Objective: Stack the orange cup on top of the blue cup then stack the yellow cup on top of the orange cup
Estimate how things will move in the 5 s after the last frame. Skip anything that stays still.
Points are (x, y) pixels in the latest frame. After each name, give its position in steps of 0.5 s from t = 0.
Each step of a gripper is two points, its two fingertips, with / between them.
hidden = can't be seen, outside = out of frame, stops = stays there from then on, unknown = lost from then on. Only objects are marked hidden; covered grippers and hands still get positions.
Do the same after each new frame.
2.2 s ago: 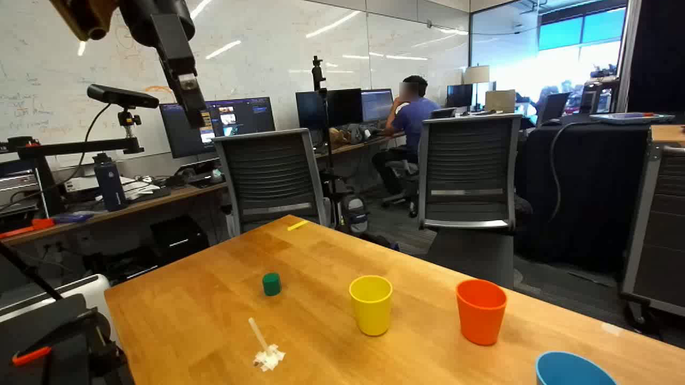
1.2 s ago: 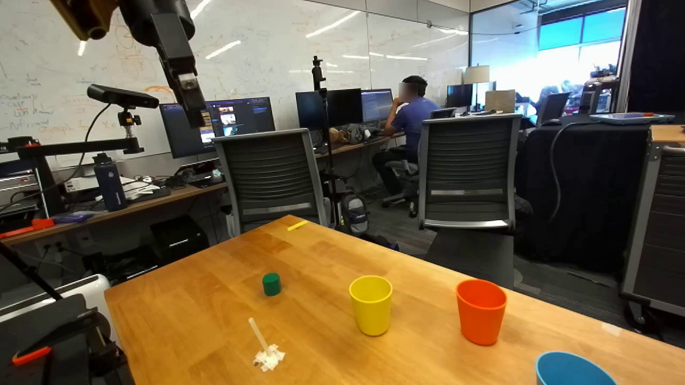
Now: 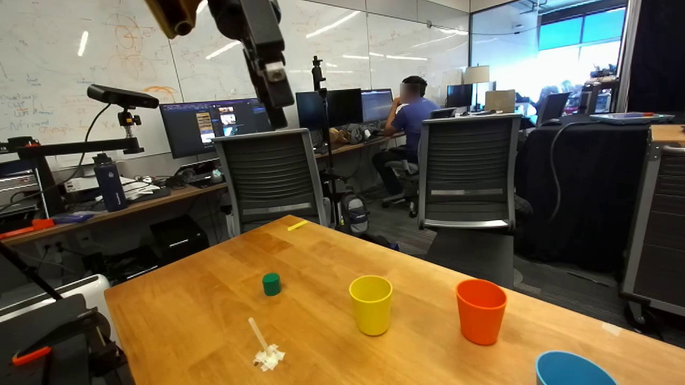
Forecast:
gripper: (288, 105)/(283, 127) (322, 103)/(312, 119) (356, 112)/(344, 127) (366, 116)/(354, 132) (375, 146)/(363, 158) (394, 180)/(383, 186) (454, 171)/(437, 182) (450, 181)/(433, 190) (445, 220)/(431, 224) (478, 234)/(461, 238) (473, 249)/(459, 251)

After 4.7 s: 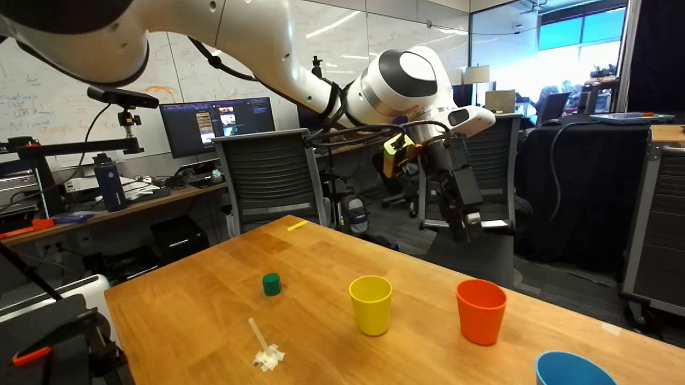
gripper: (479, 241)/(463, 244) (472, 256)/(459, 258) (478, 264)/(465, 266) (479, 272)/(466, 273) (478, 291)/(465, 291) (489, 307)/(476, 306) (492, 309)/(478, 309) (490, 300)/(477, 300) (494, 245)/(480, 250) (467, 169)/(451, 180) (414, 190)/(397, 191)

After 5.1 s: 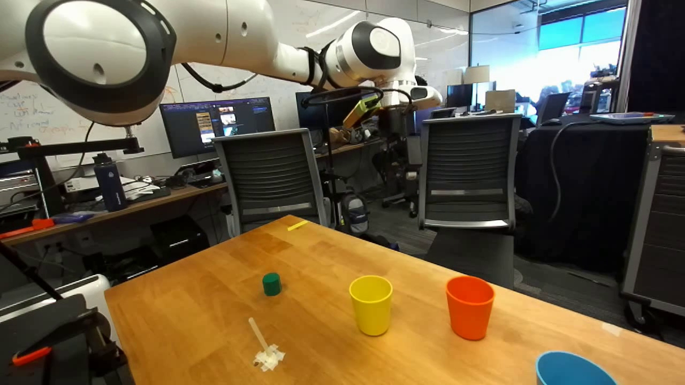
gripper: (411, 192)/(394, 194) (424, 226)/(407, 225) (452, 257)/(435, 253) (455, 271)/(441, 266) (452, 283)/(442, 277) (461, 283)/(450, 279) (467, 273)/(456, 271) (466, 279)/(455, 275) (475, 273)/(462, 266) (459, 295)/(449, 287) (457, 296)/(448, 287)

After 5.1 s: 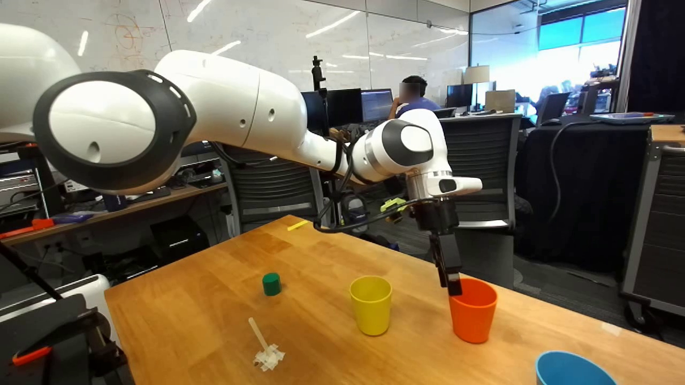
orange cup: (472, 310) (474, 310) (474, 310) (474, 310) (474, 310) (474, 310) (474, 310) (475, 309) (478, 307) (485, 300) (491, 285)
gripper: (457, 296)/(448, 288) (461, 296)/(452, 287) (468, 291)/(458, 283) (481, 294)/(470, 284) (480, 297)/(470, 287) (477, 303)/(468, 291) (474, 298)/(465, 286) (477, 316)/(472, 308) (480, 313)/(479, 312) (485, 294)/(484, 293) (488, 276)/(487, 275)

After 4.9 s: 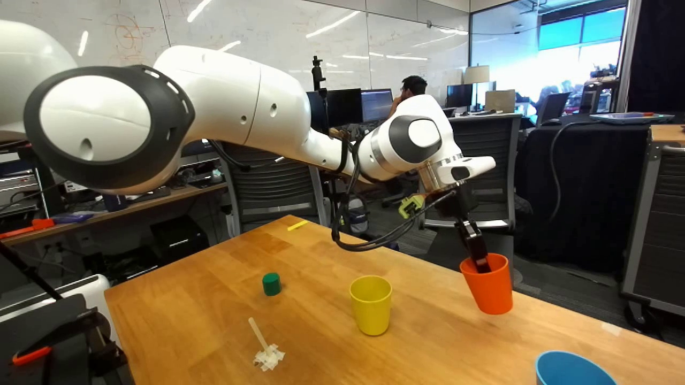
orange cup: (488, 283) (500, 289) (526, 313) (538, 287) (559, 293) (584, 315) (610, 337) (605, 339) (590, 333) (564, 327) (553, 339)
blue cup: (574, 374) (574, 374) (574, 374) (574, 374) (571, 376) (568, 377) (564, 379) (561, 380) stops
gripper: (488, 276)/(487, 275) (498, 281)/(497, 281) (521, 305)/(520, 304) (530, 282)/(529, 281) (542, 253)/(540, 253) (576, 295)/(574, 294) (605, 331)/(602, 329) (596, 329)/(594, 327) (583, 322)/(582, 321) (559, 313)/(558, 311) (553, 331)/(552, 330)

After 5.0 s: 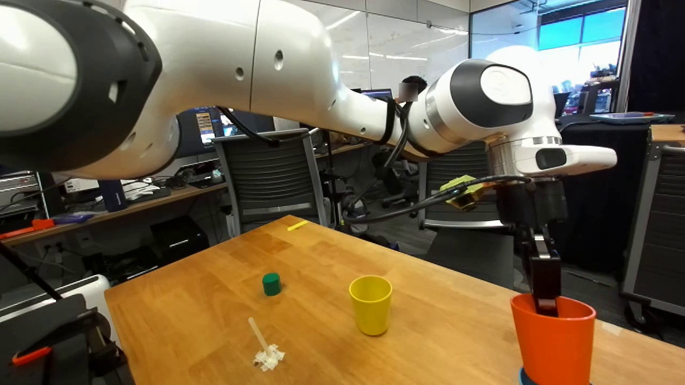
orange cup: (553, 339) (562, 368) (579, 367) (581, 369) (567, 371) (568, 371) (585, 372) (575, 350) (529, 319) (493, 303) (476, 294)
blue cup: (557, 381) (559, 384) (577, 383) (579, 383) (570, 383) (566, 382) (589, 382) (579, 369) (532, 343) (495, 322) (478, 310)
gripper: (553, 331)/(552, 330) (563, 373)/(562, 371) (581, 368)/(581, 366) (584, 370)/(584, 368) (578, 378)/(575, 364) outside/(573, 359) outside/(587, 368) (591, 361)/(590, 356) (524, 315)/(523, 312) (488, 300)/(487, 298) (470, 288)/(470, 287)

